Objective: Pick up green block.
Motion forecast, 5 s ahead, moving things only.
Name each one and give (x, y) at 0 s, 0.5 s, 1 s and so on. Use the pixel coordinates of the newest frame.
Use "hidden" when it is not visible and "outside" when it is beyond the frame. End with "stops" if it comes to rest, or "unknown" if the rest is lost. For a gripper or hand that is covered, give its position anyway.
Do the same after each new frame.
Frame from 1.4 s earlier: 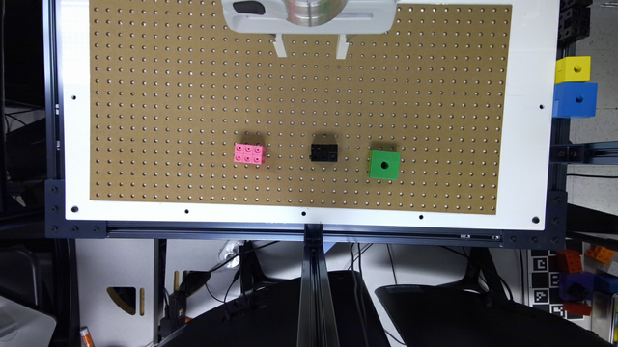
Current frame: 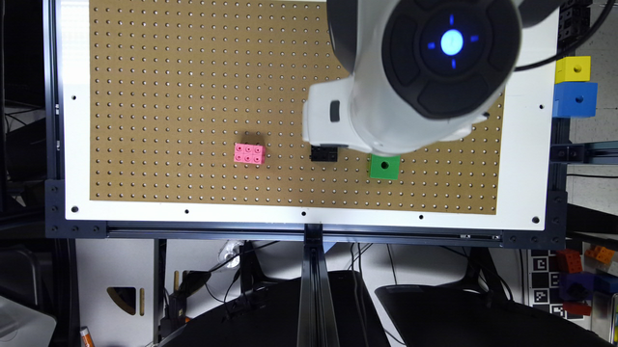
gripper: (367, 139) (378, 142) (401, 141) (395, 143) (388, 148) (394, 161) (391, 165) (387, 165) (386, 165) (389, 165) (398, 164)

